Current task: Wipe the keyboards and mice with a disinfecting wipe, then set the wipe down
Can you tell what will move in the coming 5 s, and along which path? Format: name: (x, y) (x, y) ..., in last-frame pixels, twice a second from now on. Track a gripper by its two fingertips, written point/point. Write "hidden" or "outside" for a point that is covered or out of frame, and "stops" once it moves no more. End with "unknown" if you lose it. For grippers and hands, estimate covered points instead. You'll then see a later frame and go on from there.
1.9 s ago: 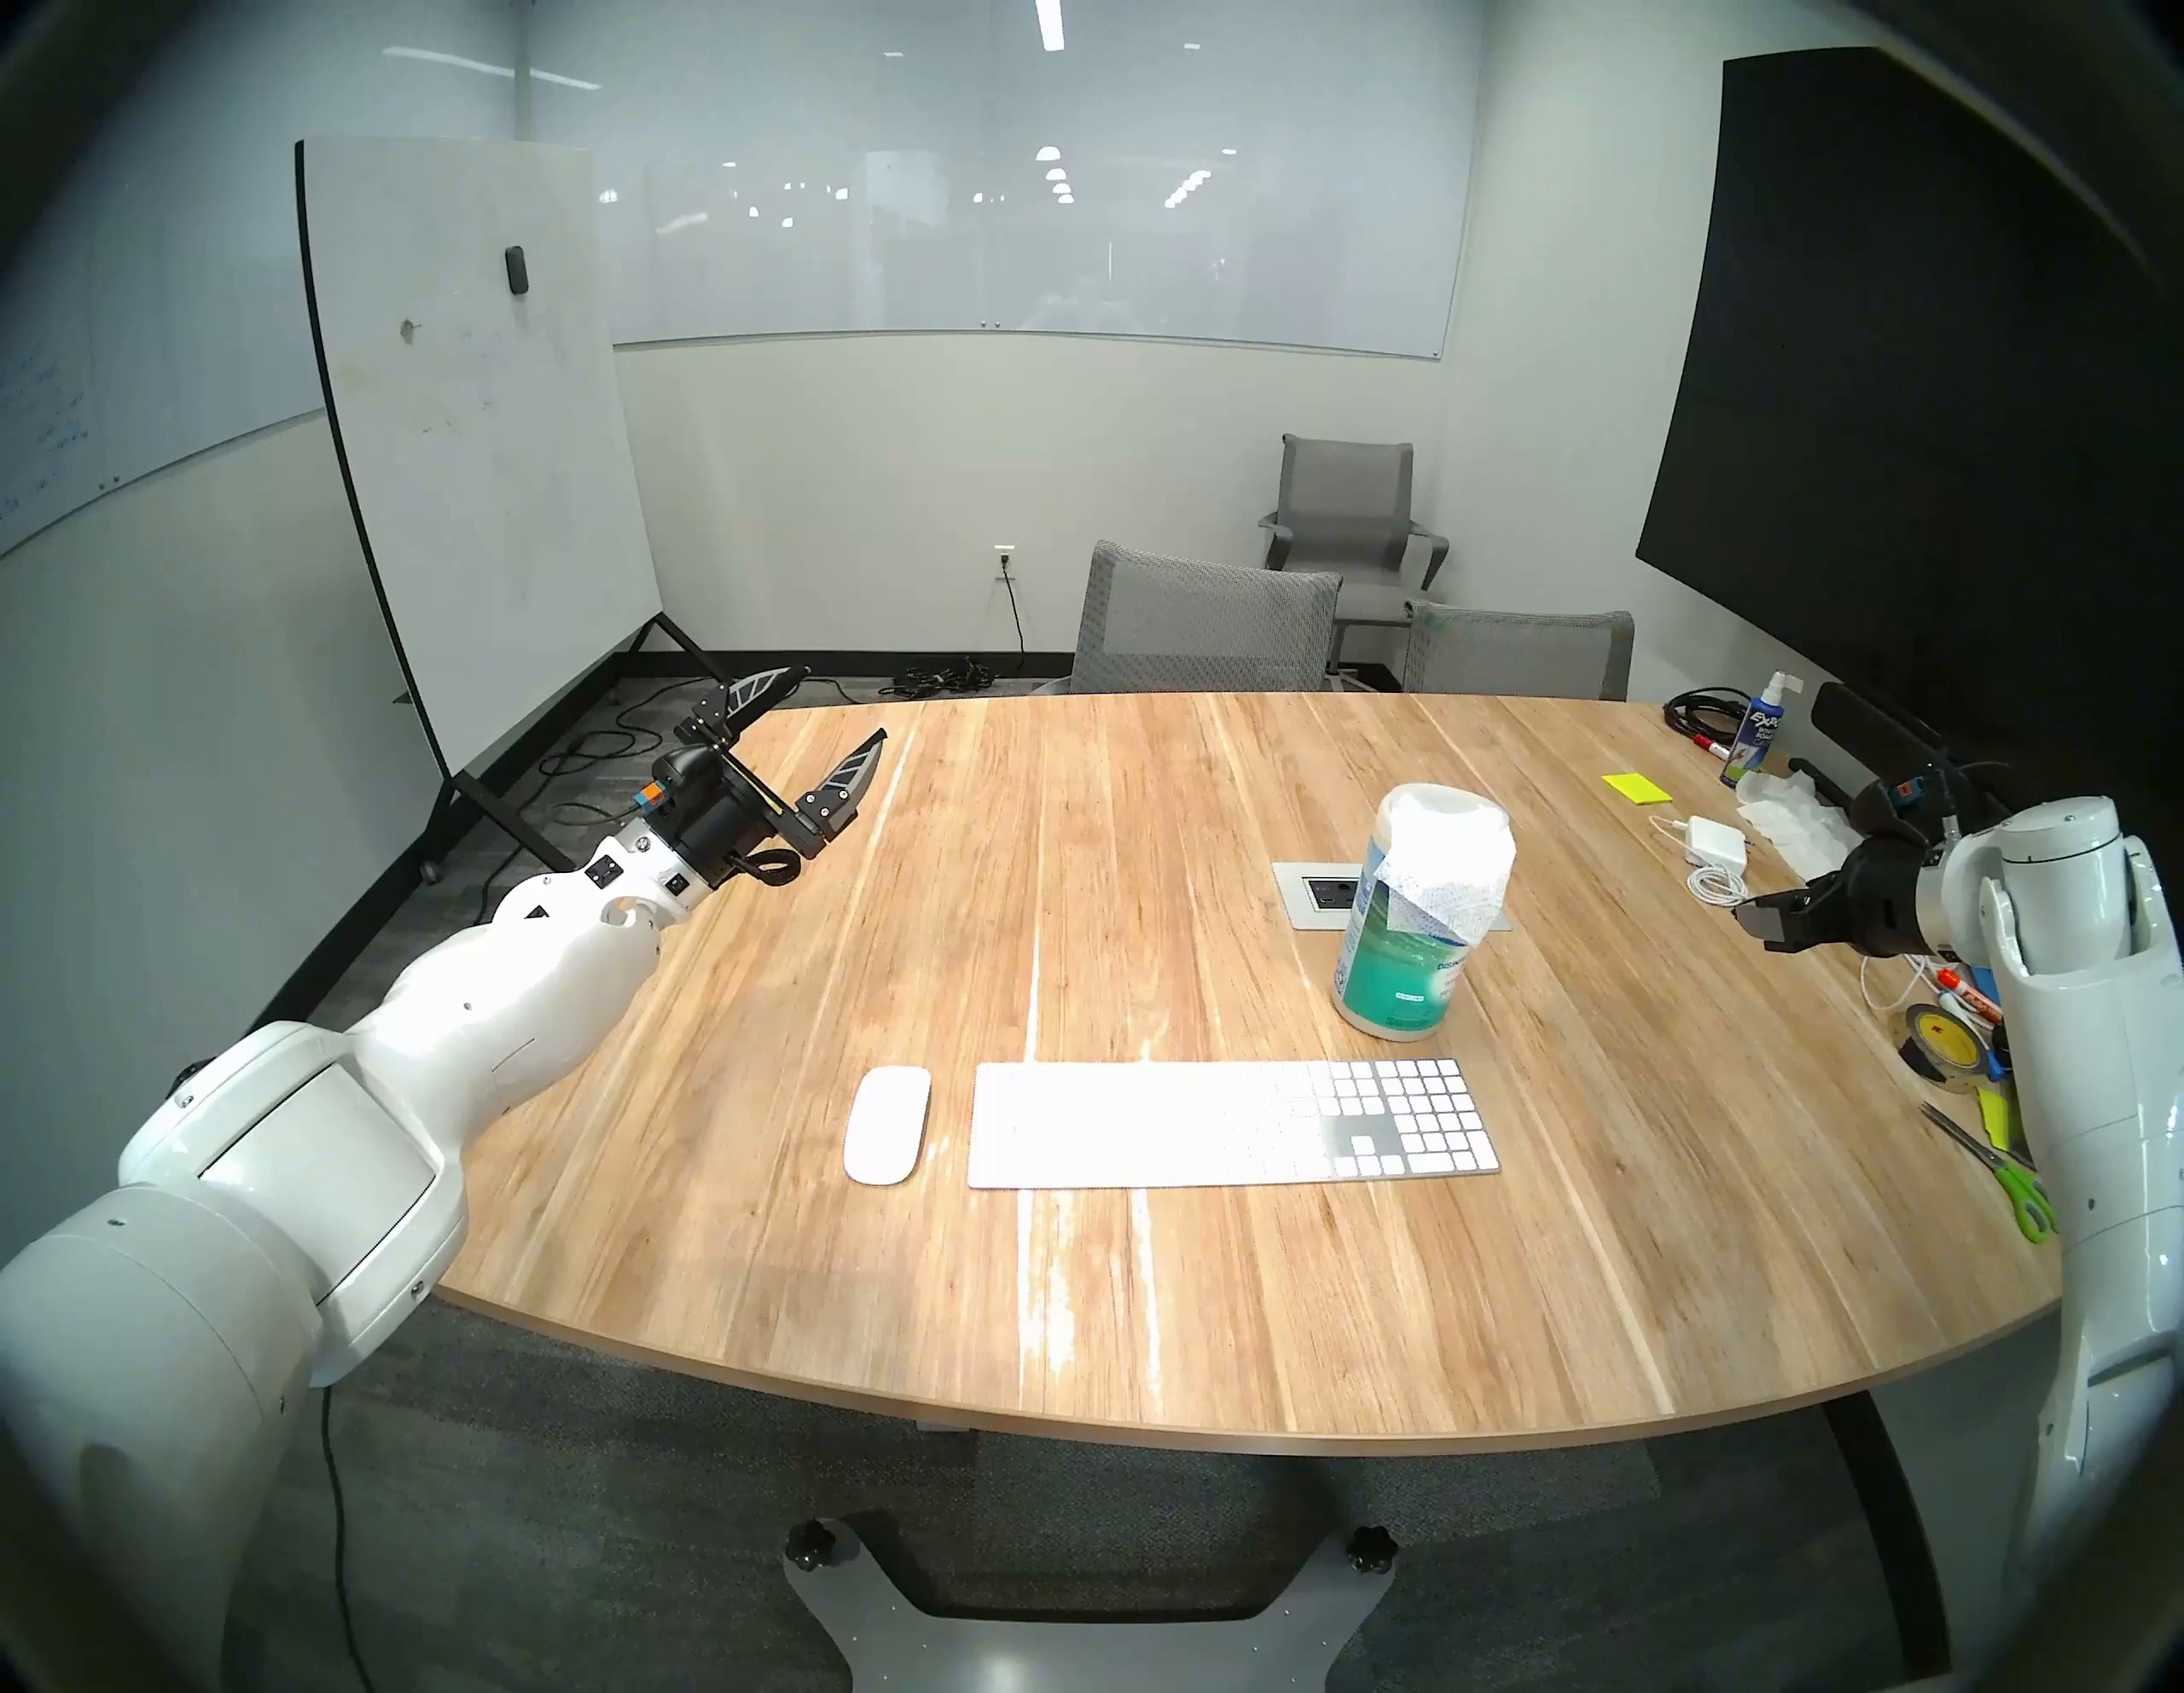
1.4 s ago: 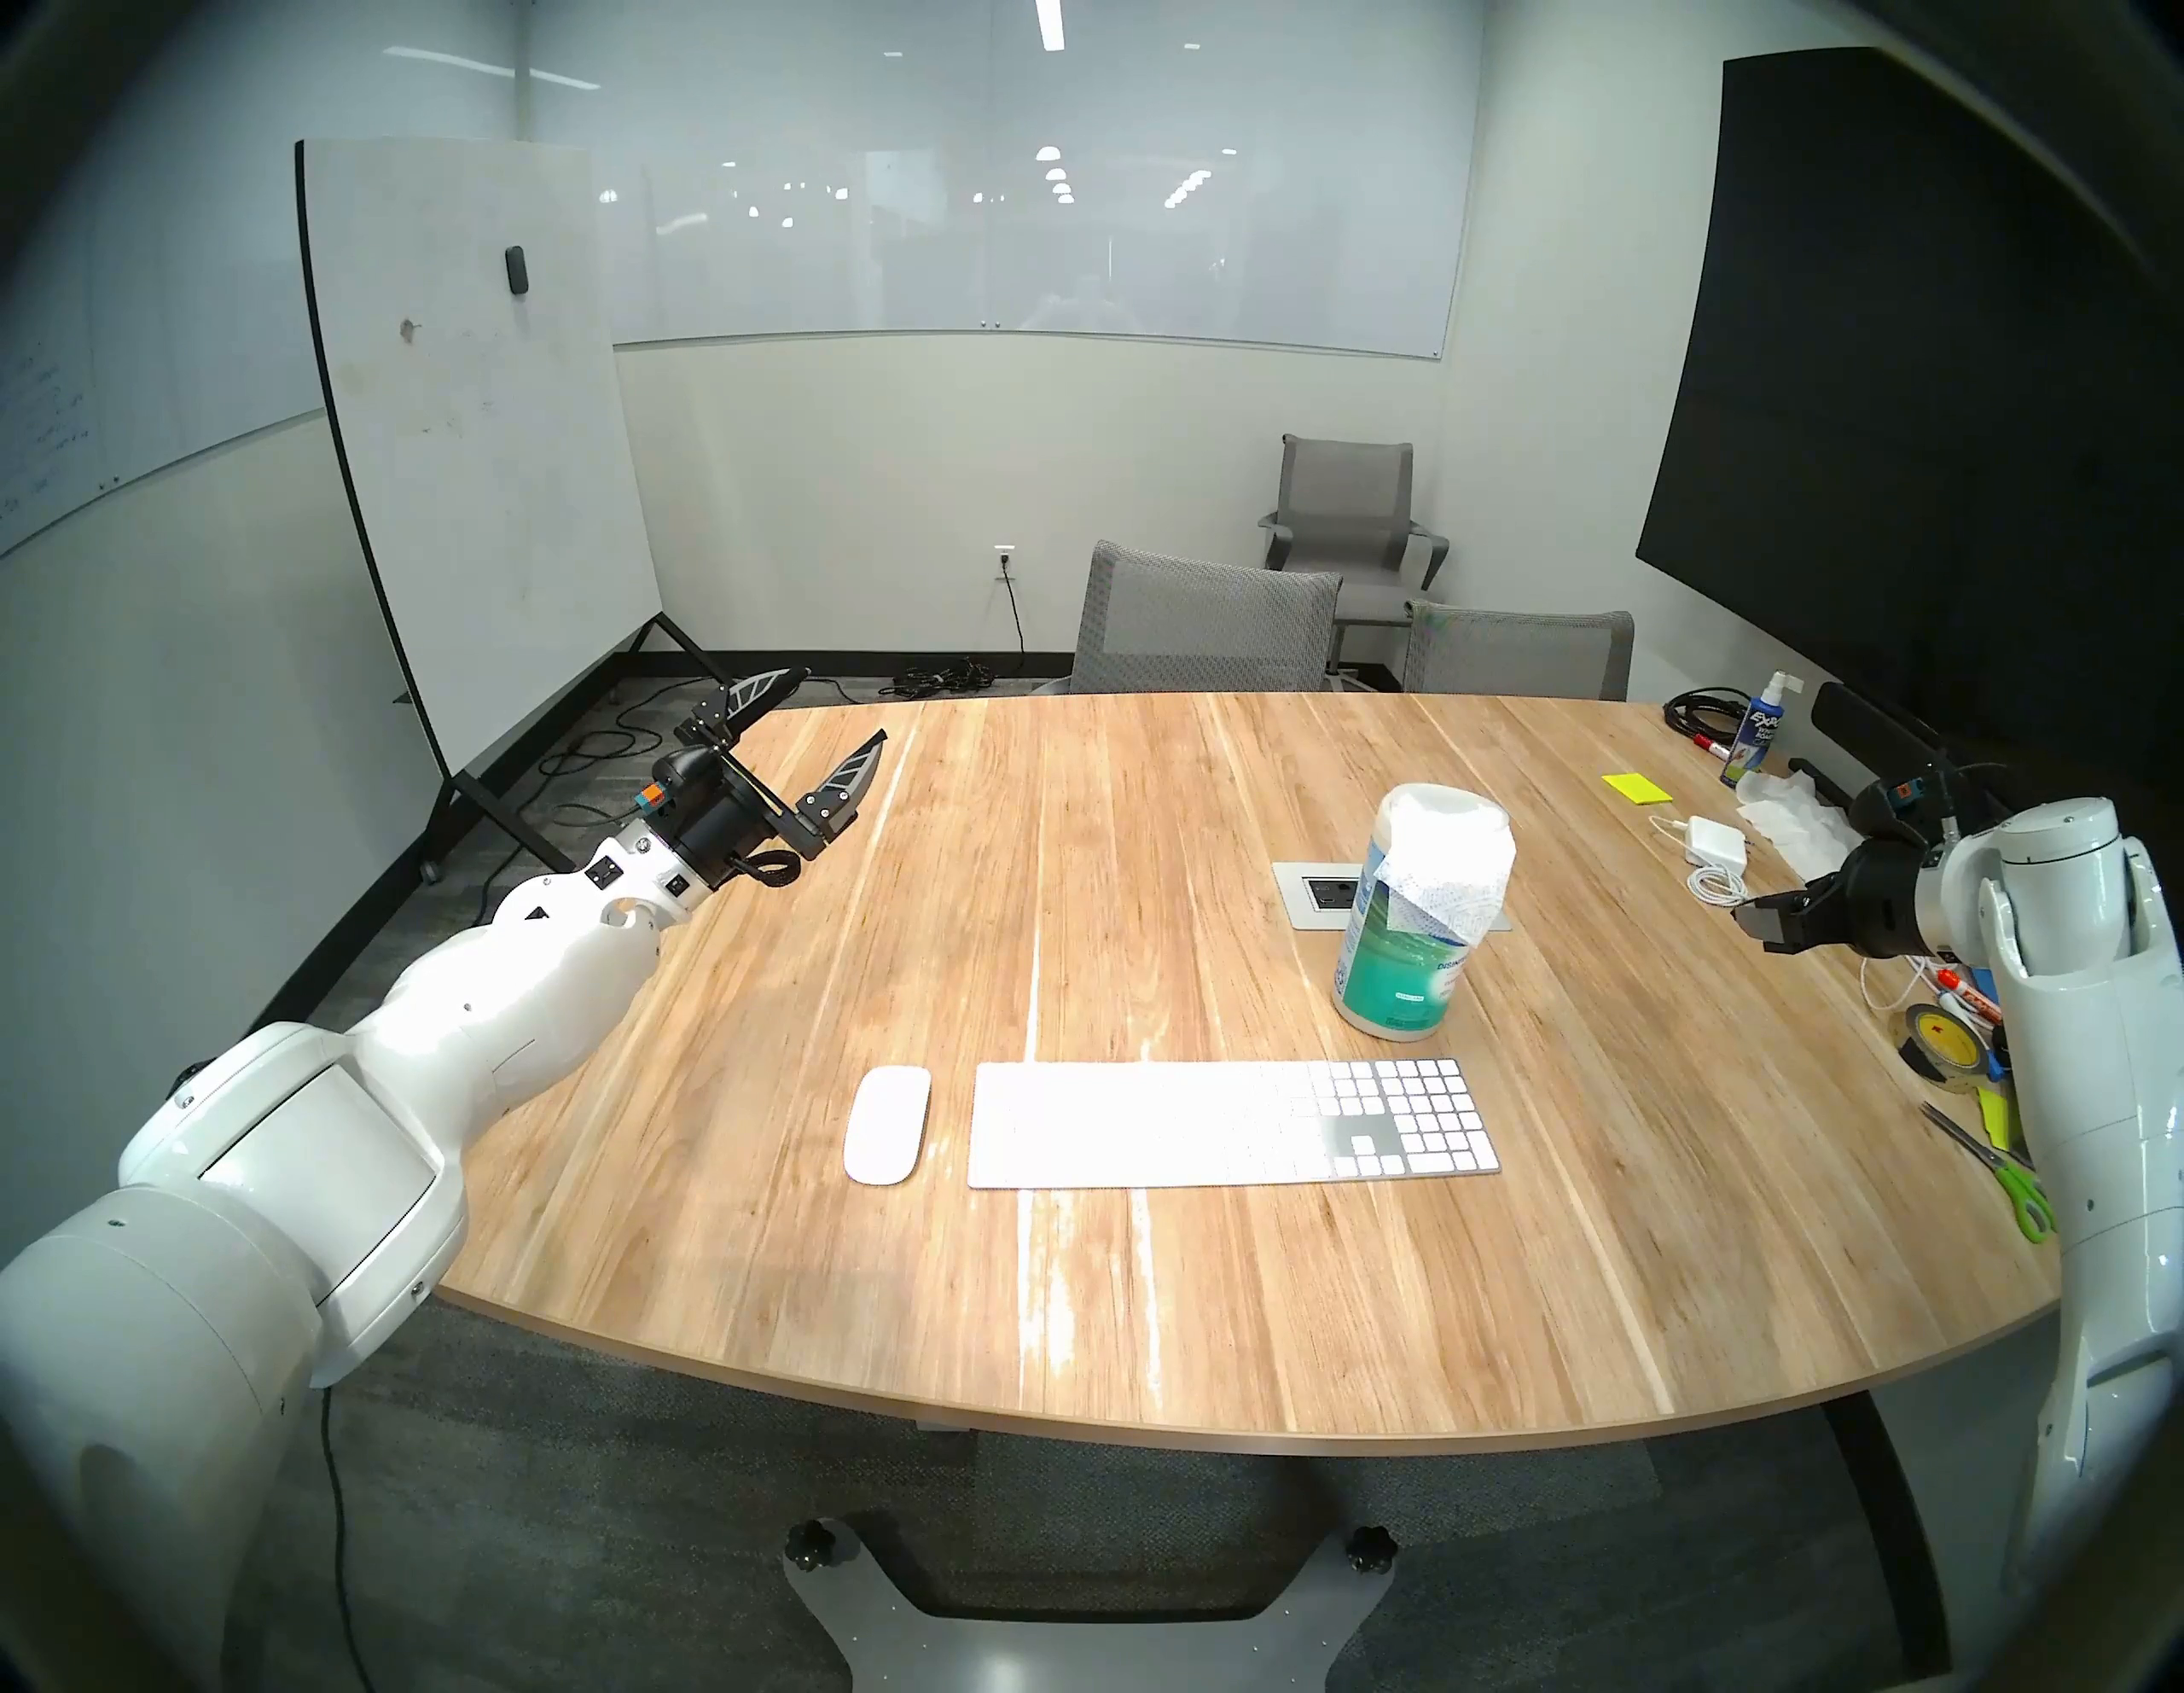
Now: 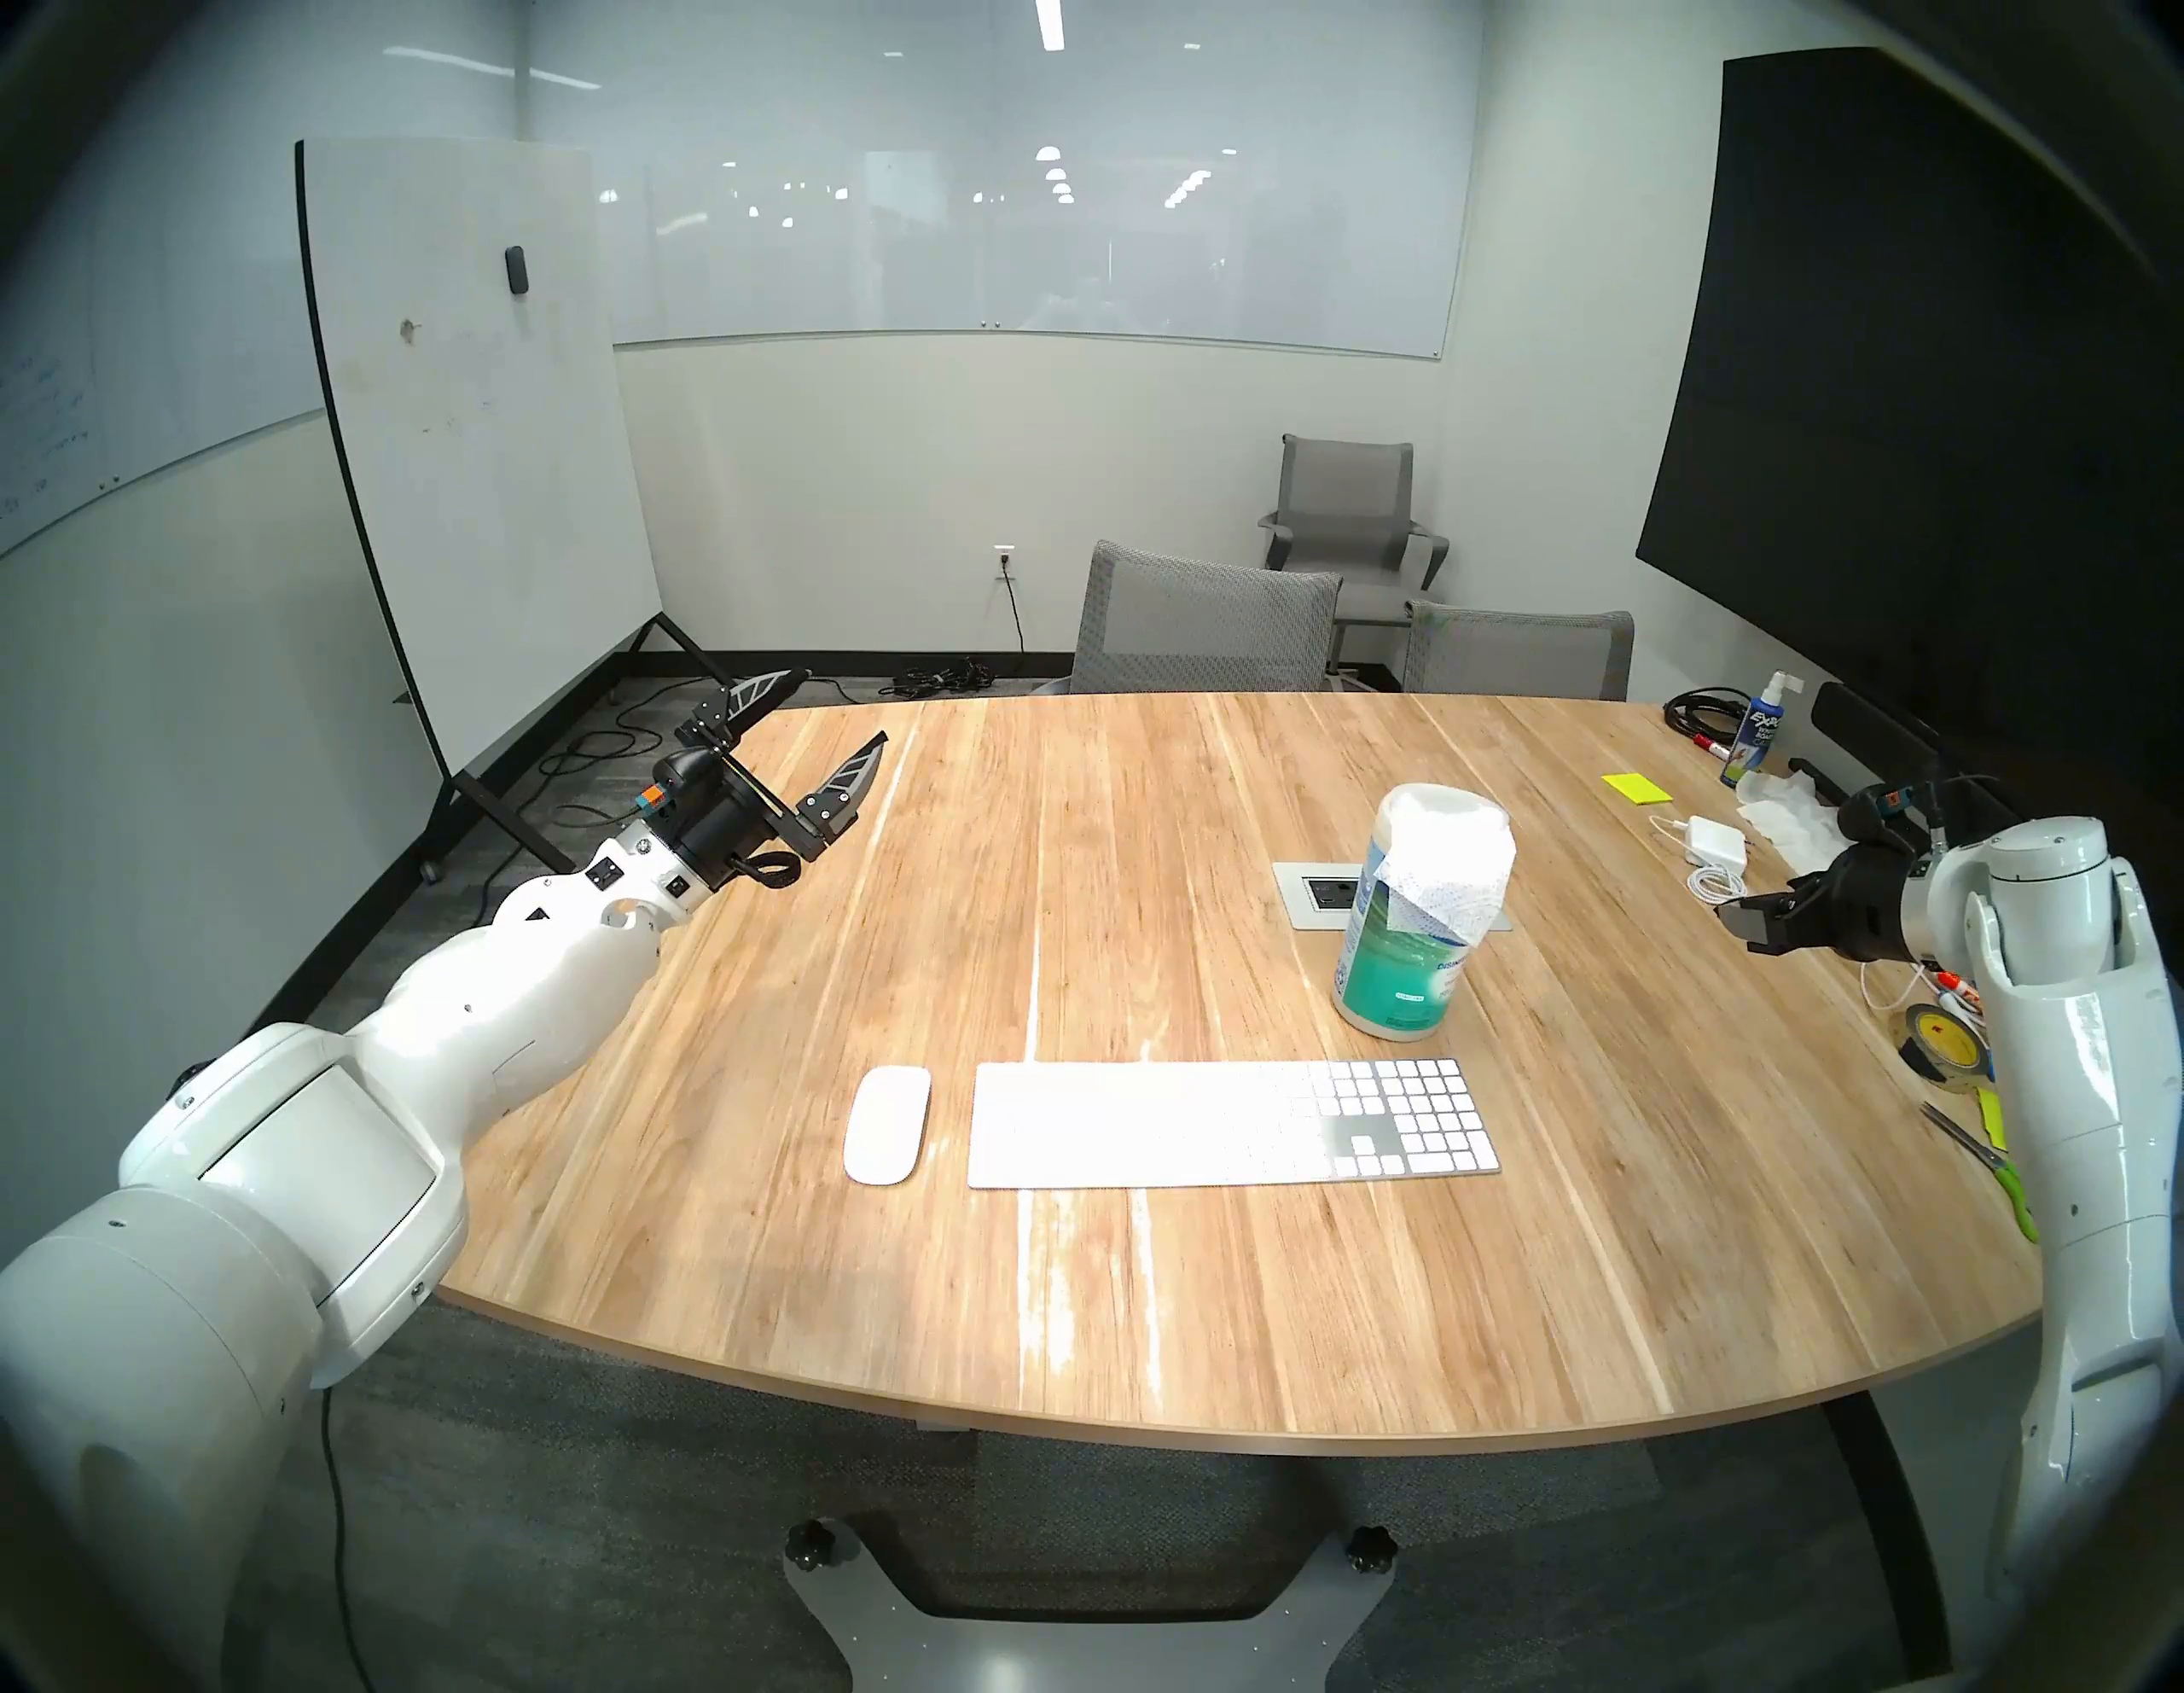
robot's right gripper: (1795, 888)/(1720, 912) (1789, 880)/(1716, 907) (1776, 870)/(1705, 897) (1768, 862)/(1698, 890) (1759, 863)/(1689, 885) (1743, 864)/(1673, 885) (1742, 852)/(1671, 871) (1743, 849)/(1672, 869) (1691, 846)/(1630, 873) (1722, 776)/(1667, 822) (1614, 843)/(1573, 908)

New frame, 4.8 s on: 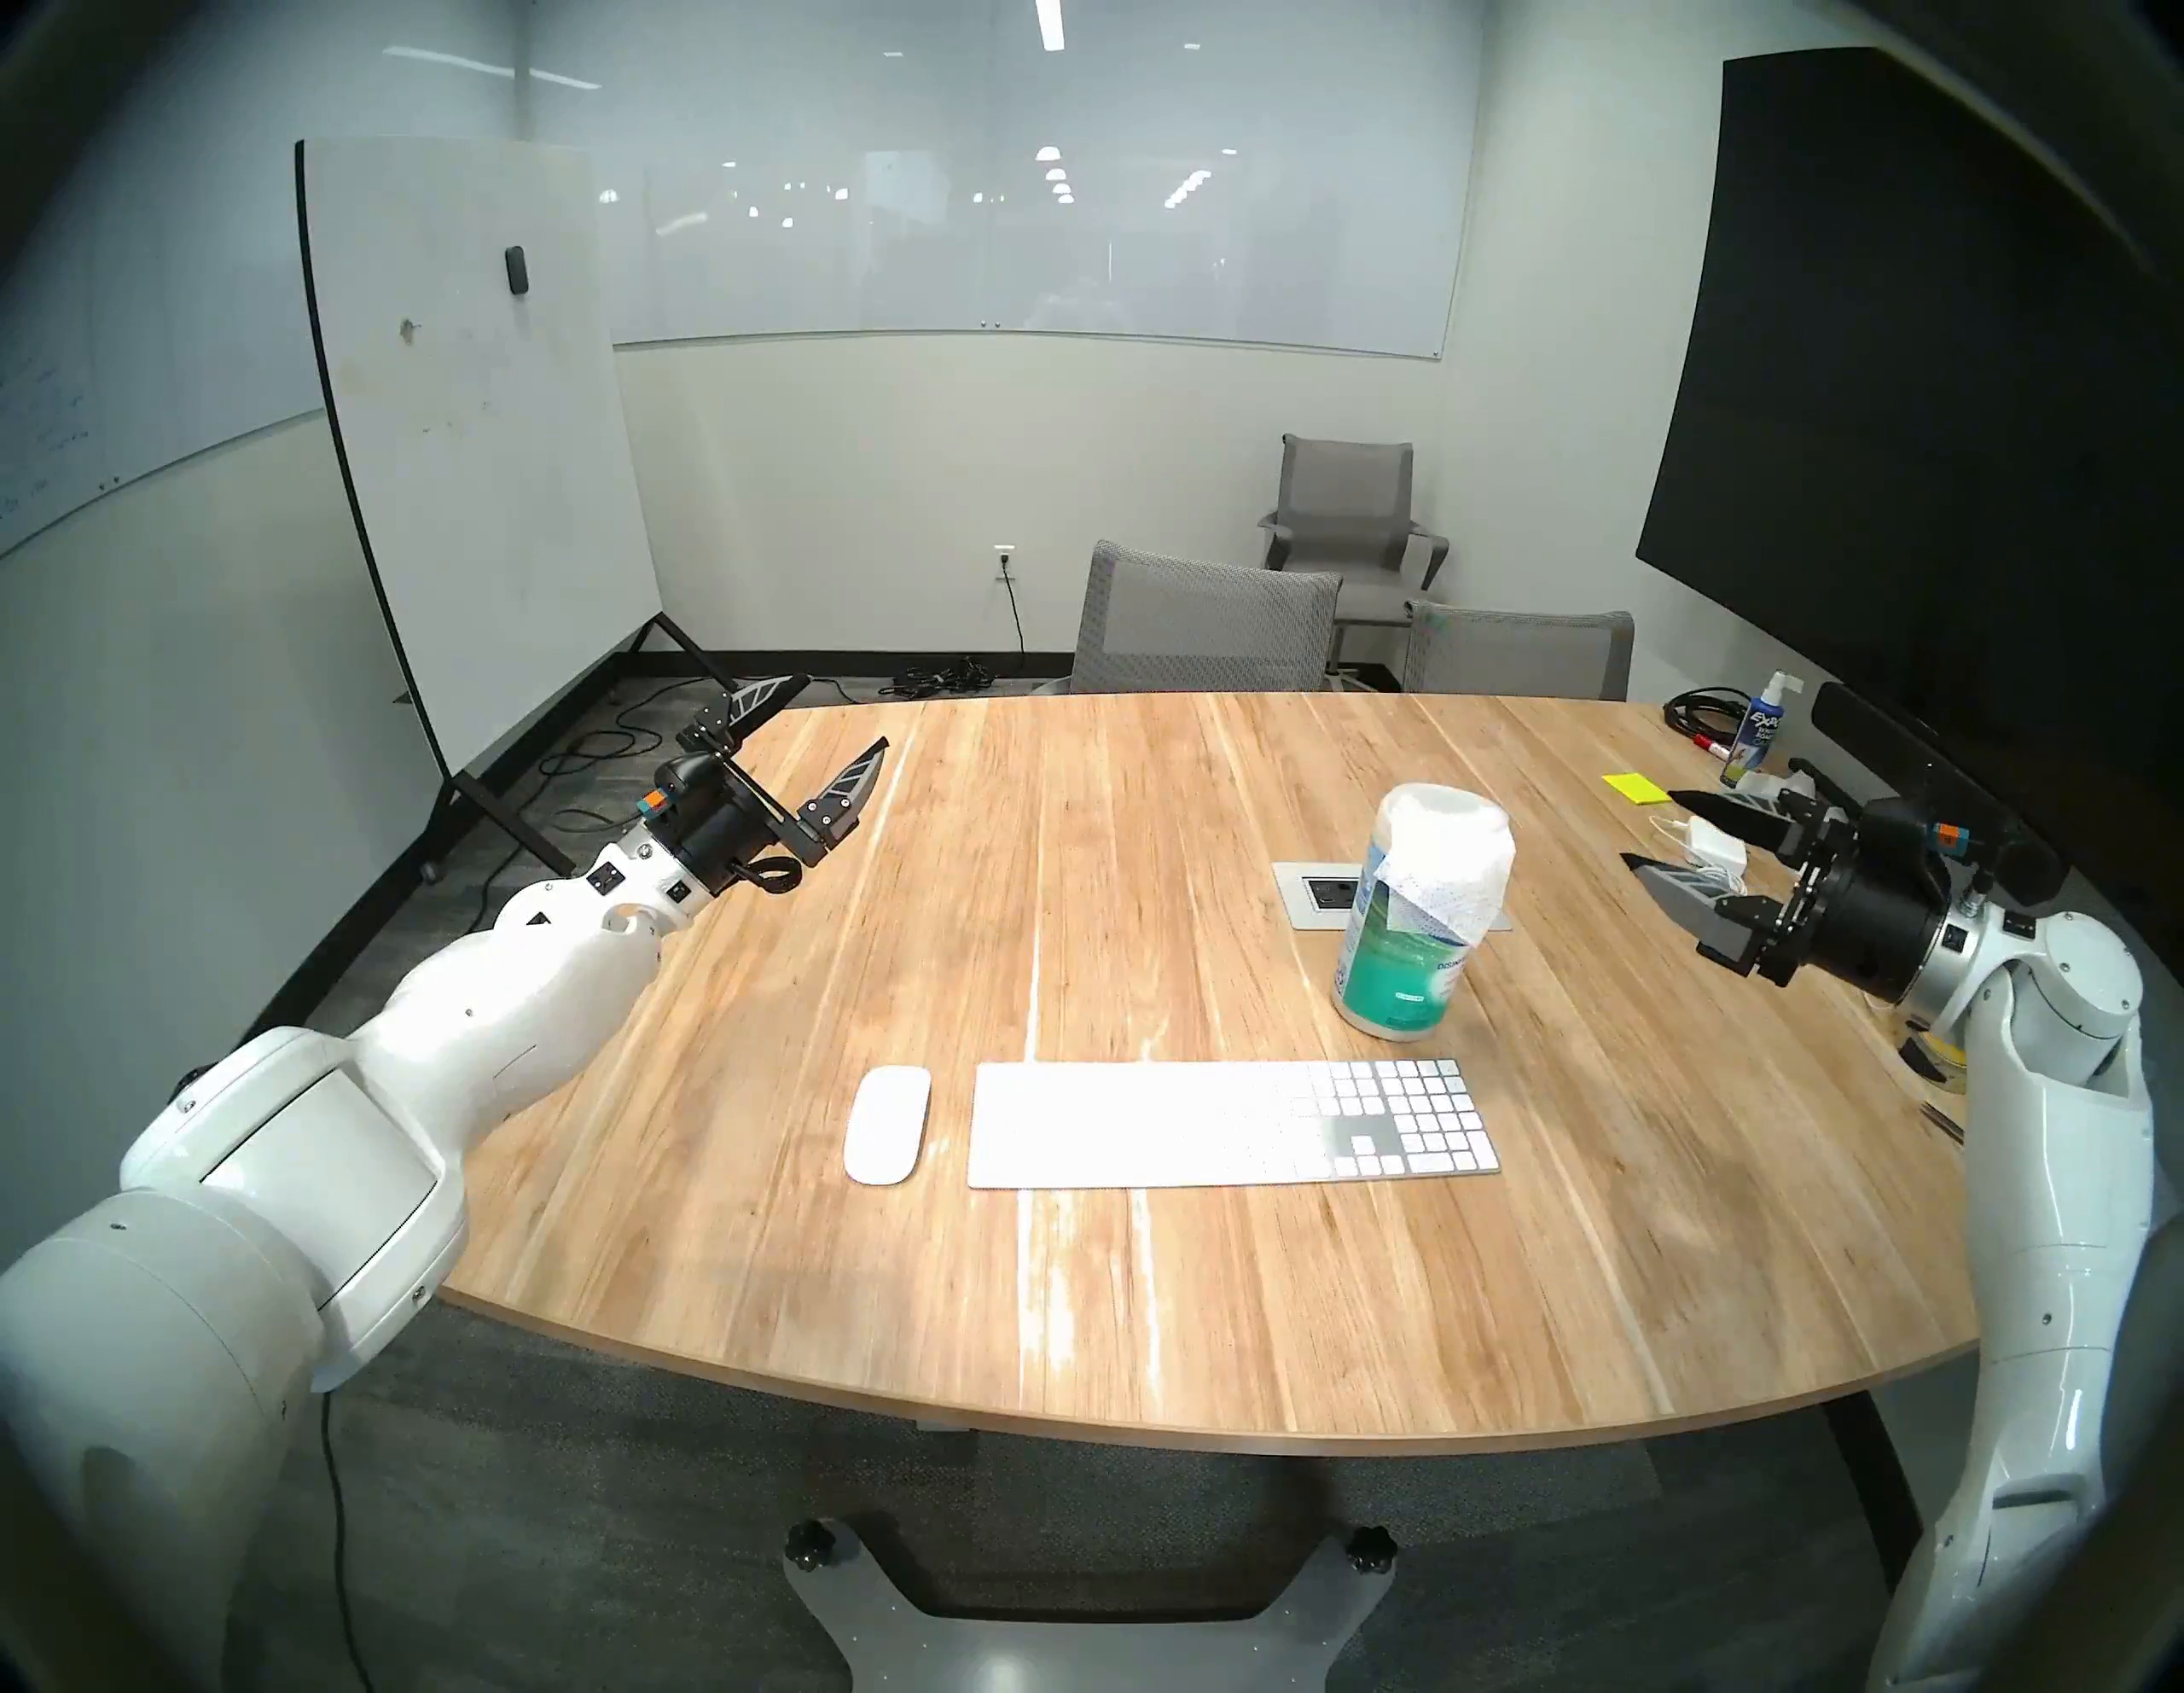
robot's right gripper: (1677, 802)/(1631, 862) (1611, 839)/(1563, 900) (1643, 869)/(1640, 870) (1628, 879)/(1625, 880) (1600, 875)/(1597, 876) (1563, 842)/(1560, 843) (1562, 825)/(1560, 826) (1568, 819)/(1566, 820) (1539, 818)/(1537, 819) (1541, 796)/(1539, 796) (1515, 799)/(1512, 800)

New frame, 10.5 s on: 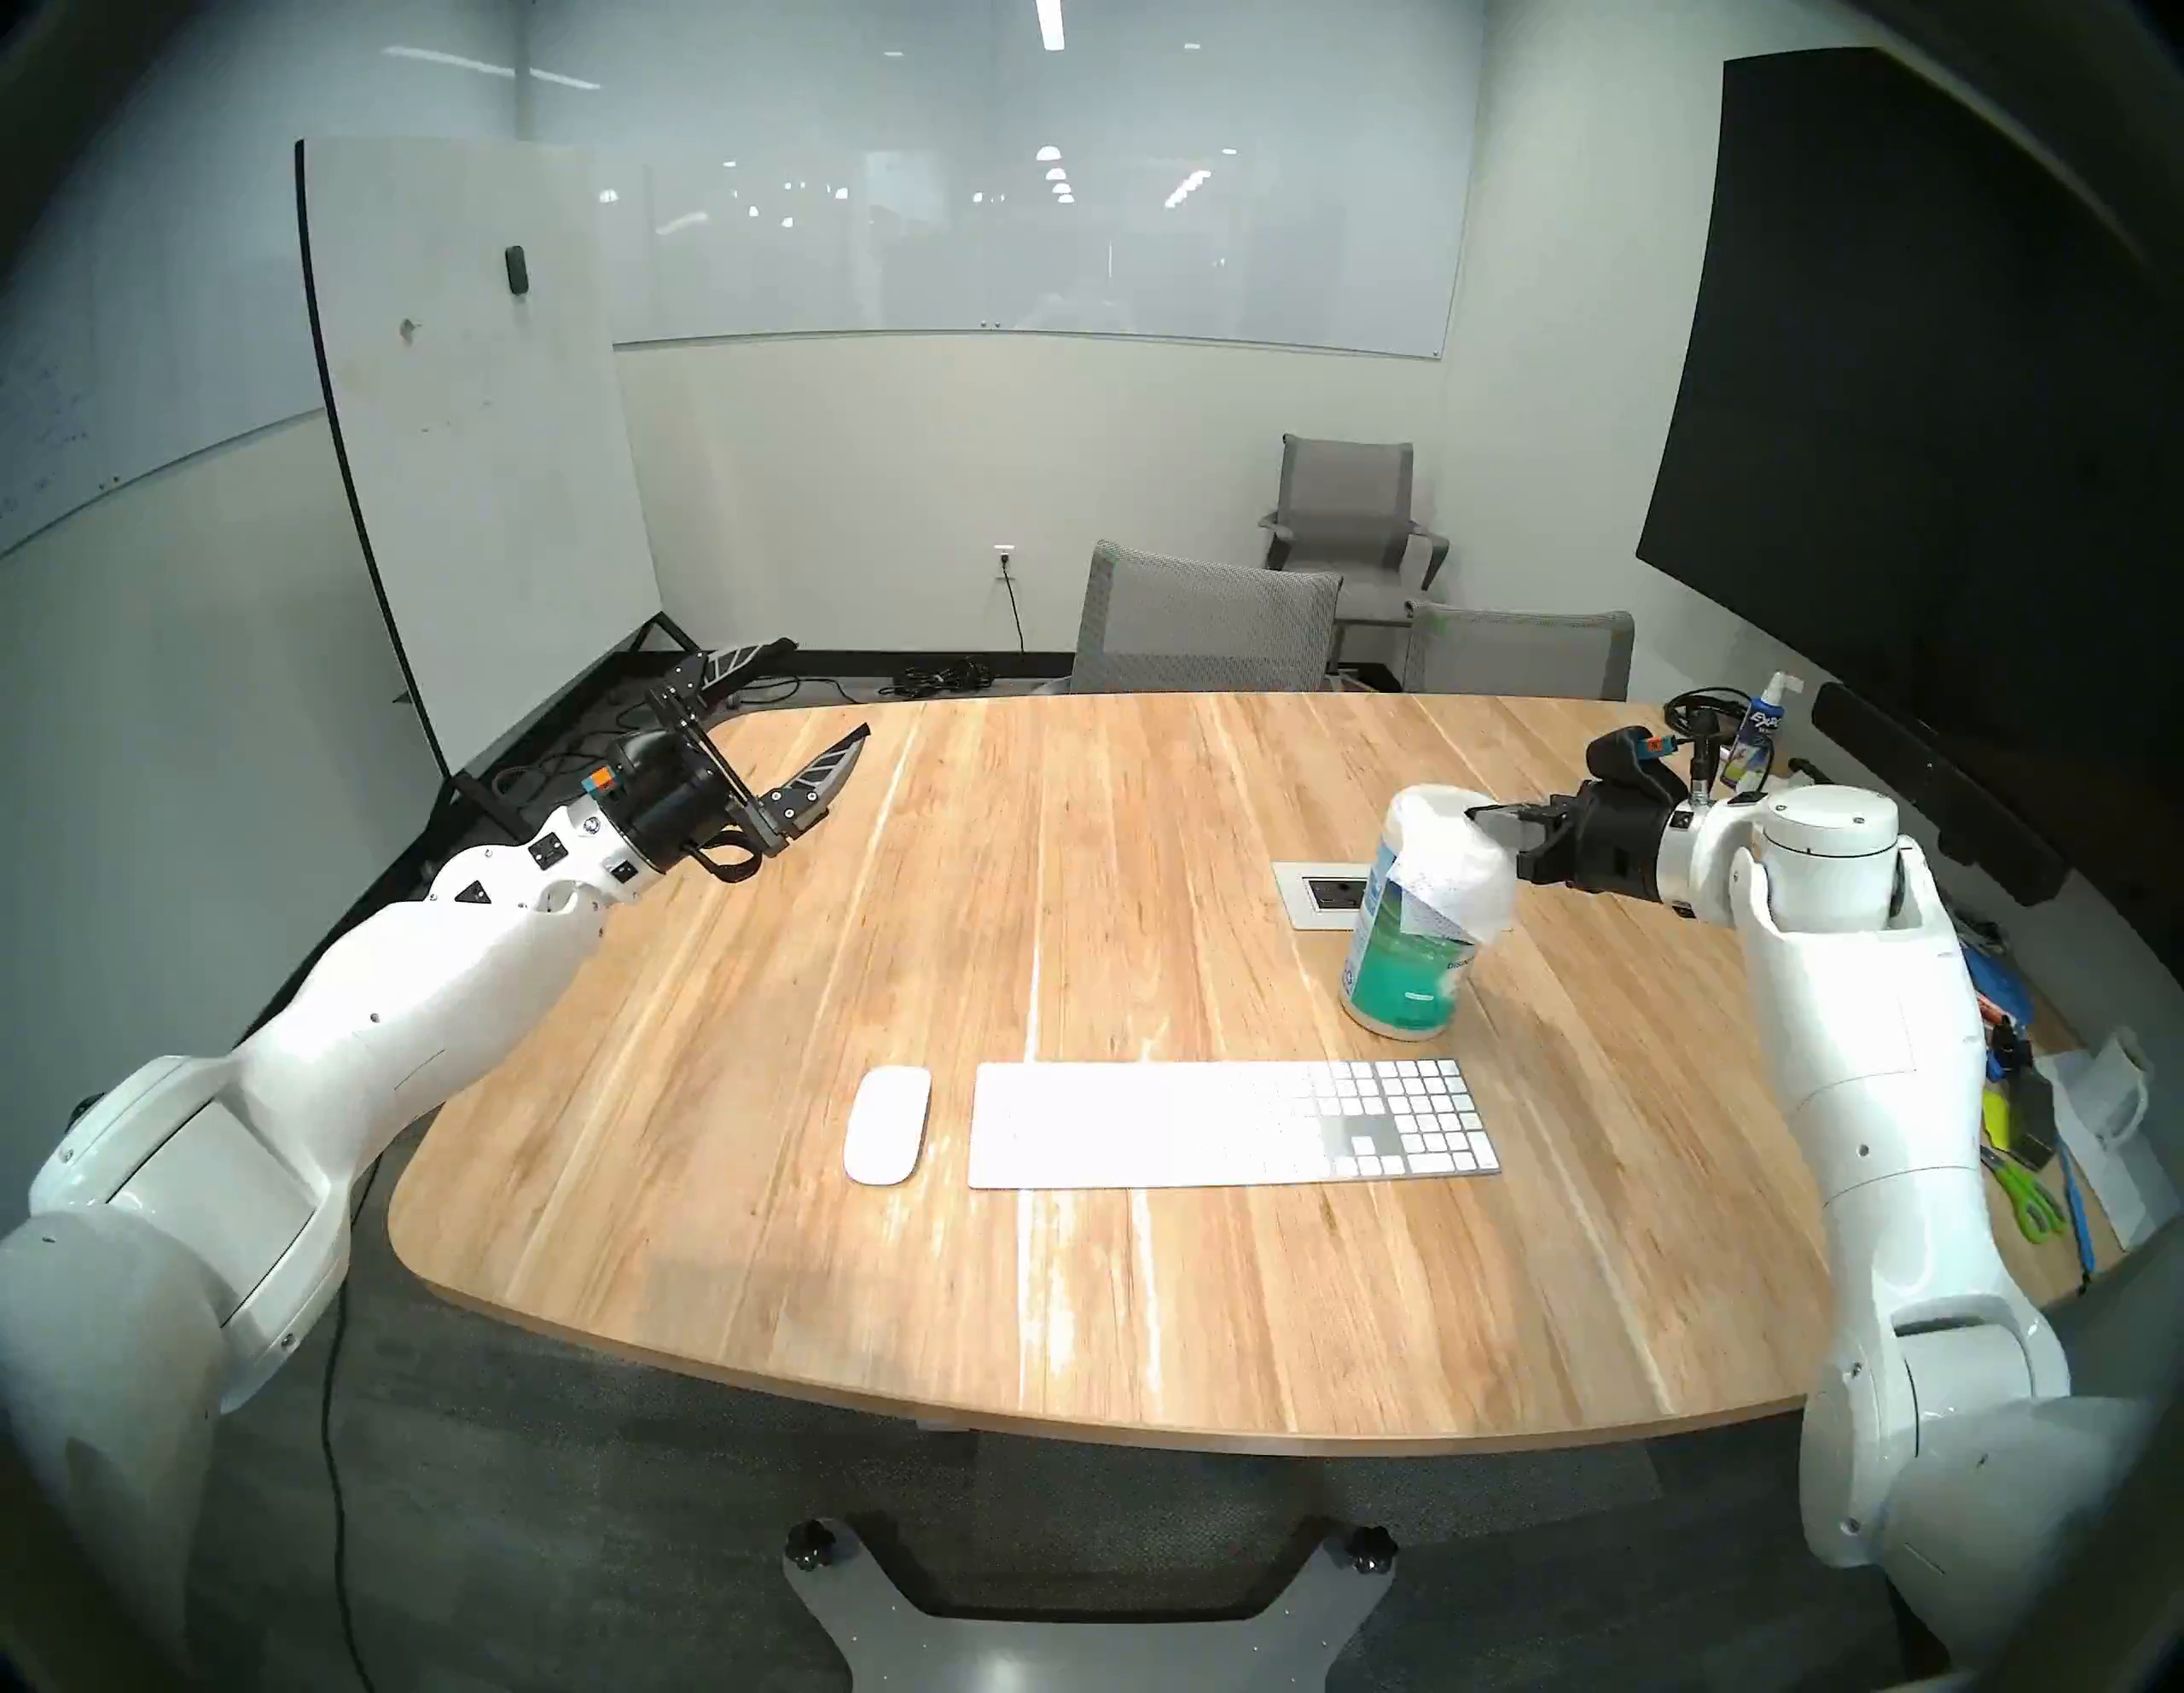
robot's left gripper: (797, 638)/(862, 717) (811, 770)/(862, 864) (839, 816)/(884, 913) (886, 832)/(926, 926) (977, 840)/(1013, 941) (1063, 842)/(1098, 941) (1106, 836)/(1139, 938) (1099, 847)/(1133, 944) (1185, 890)/(1220, 983) (1253, 858)/(1295, 944) (1309, 875)/(1352, 959)

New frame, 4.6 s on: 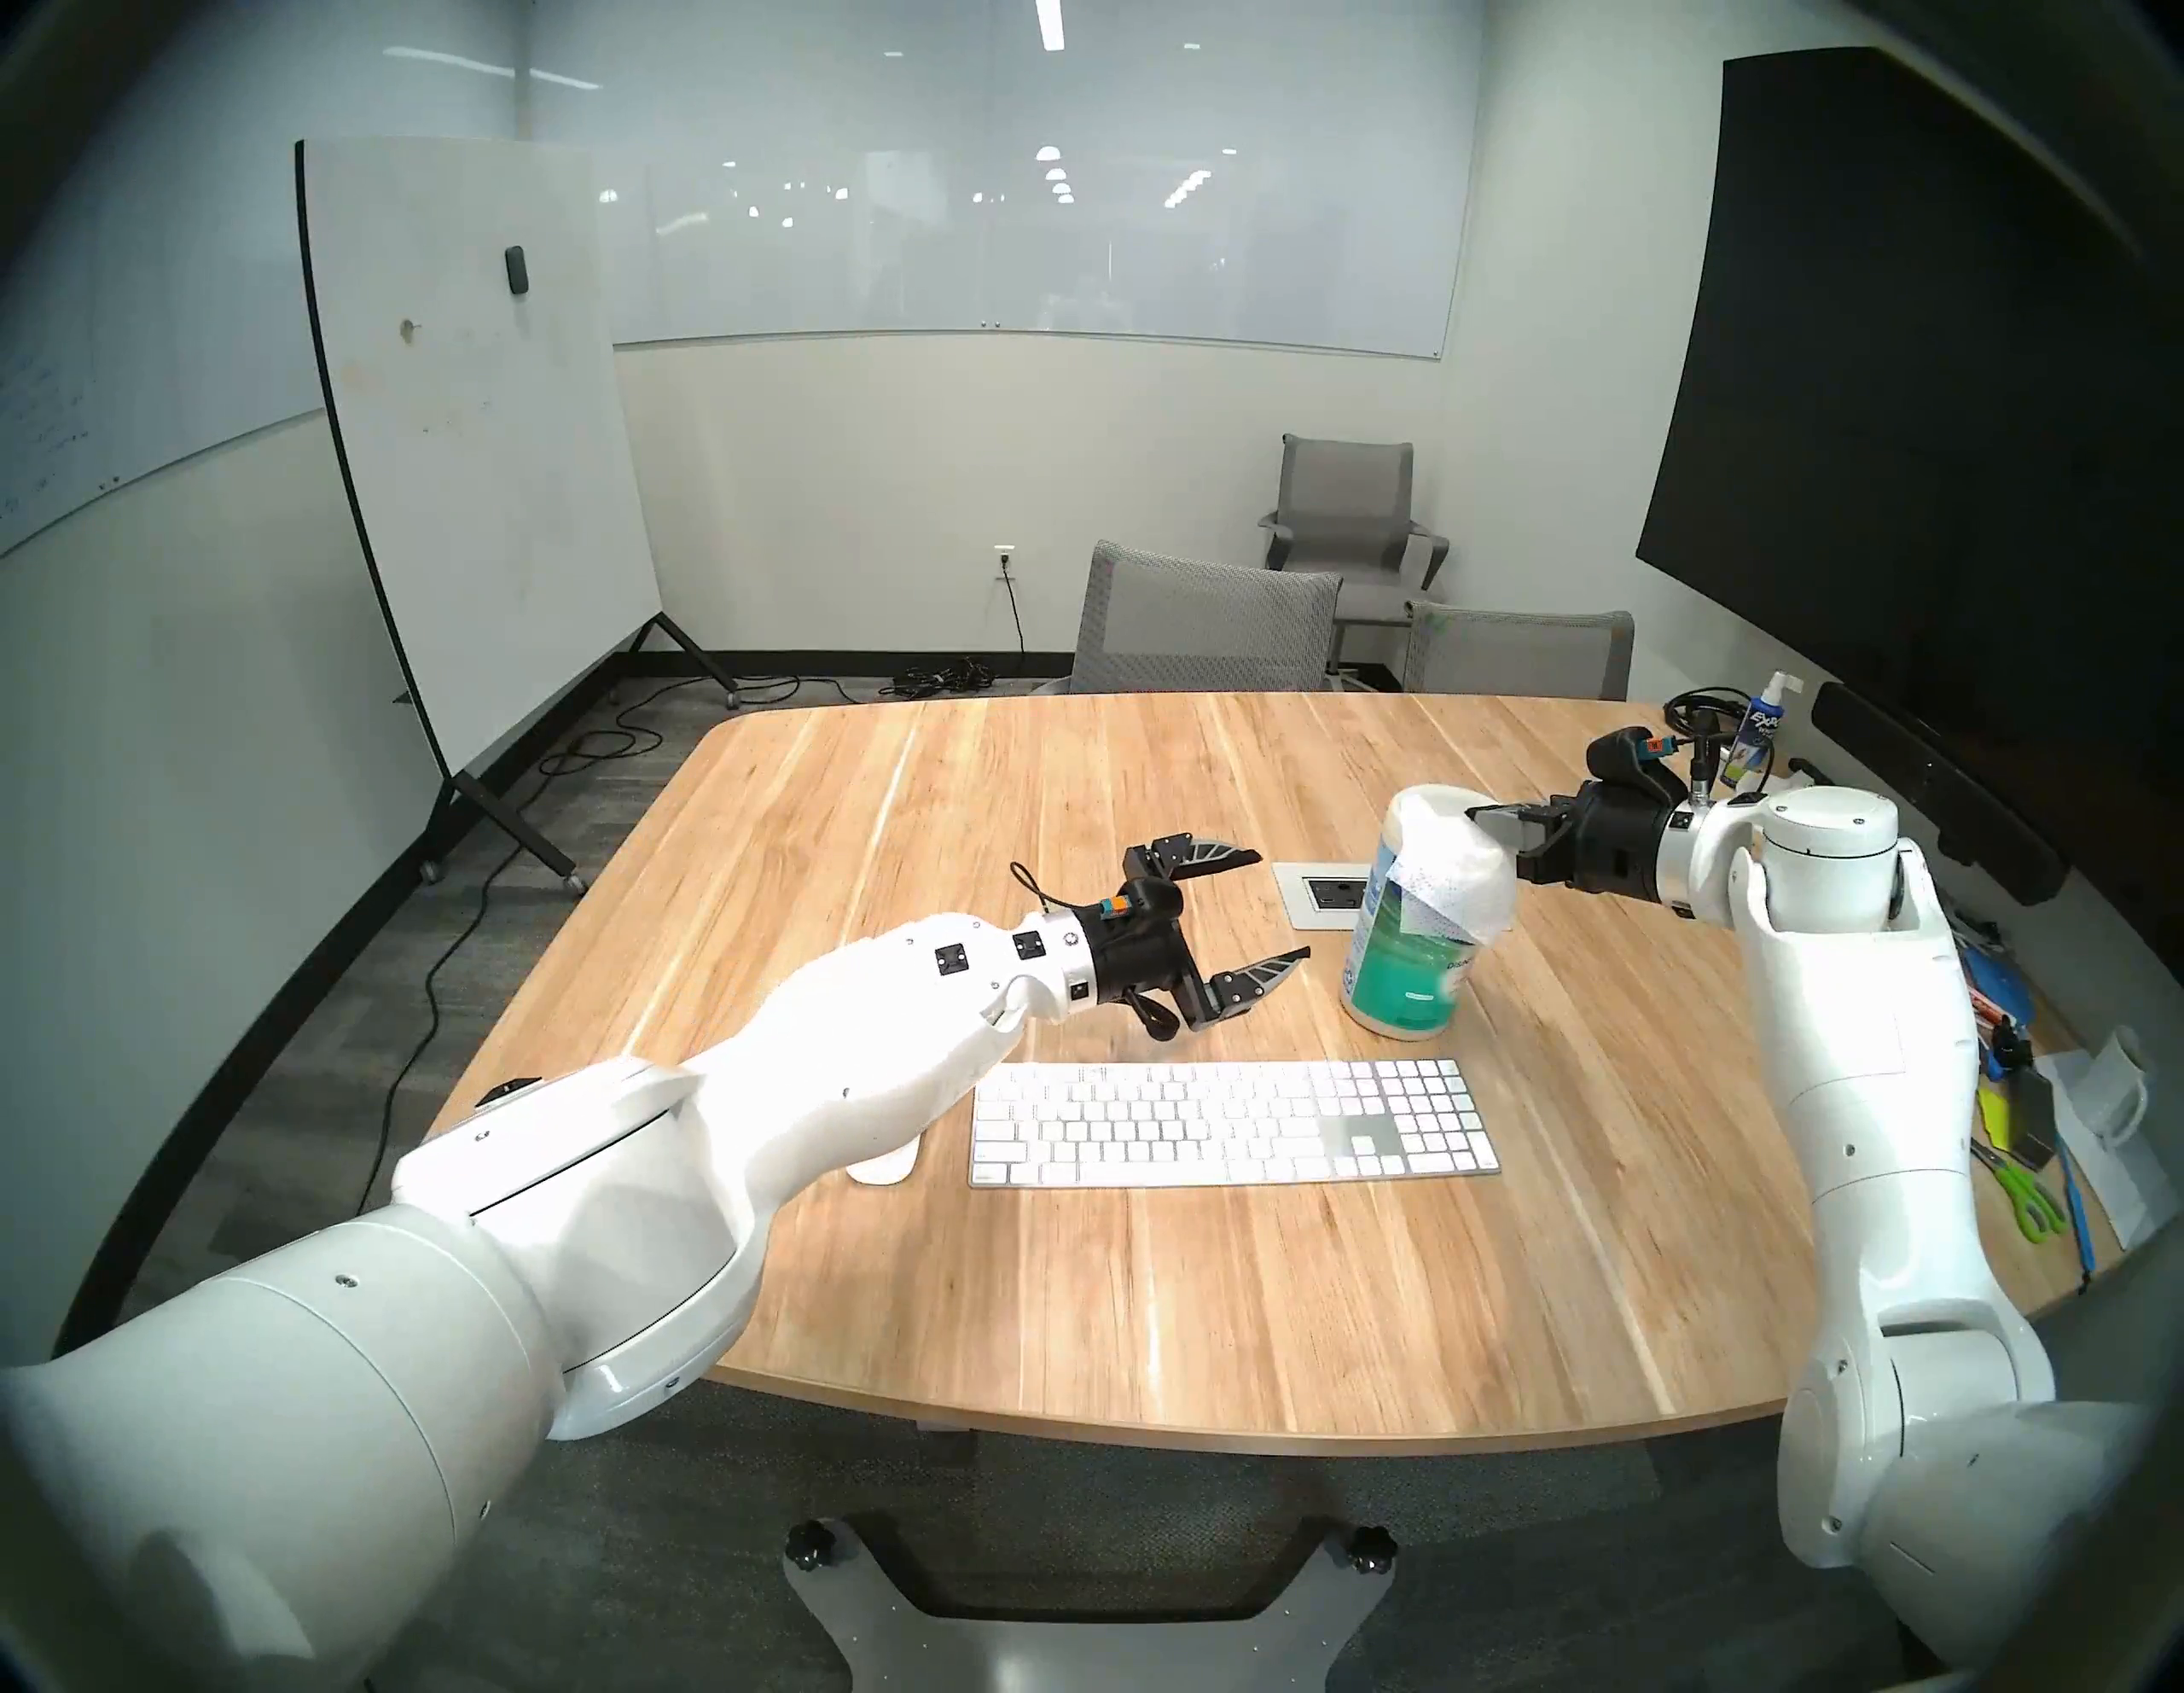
robot's left gripper: (1266, 857)/(1308, 942) (1323, 879)/(1366, 963) (1384, 859)/(1431, 944) (1415, 848)/(1460, 925) (1446, 896)/(1448, 899) (1447, 872)/(1449, 875) (1421, 861)/(1423, 864) (1388, 847)/(1391, 850) (1399, 925)/(1401, 929) (1365, 884)/(1423, 967) (1395, 852)/(1456, 932)

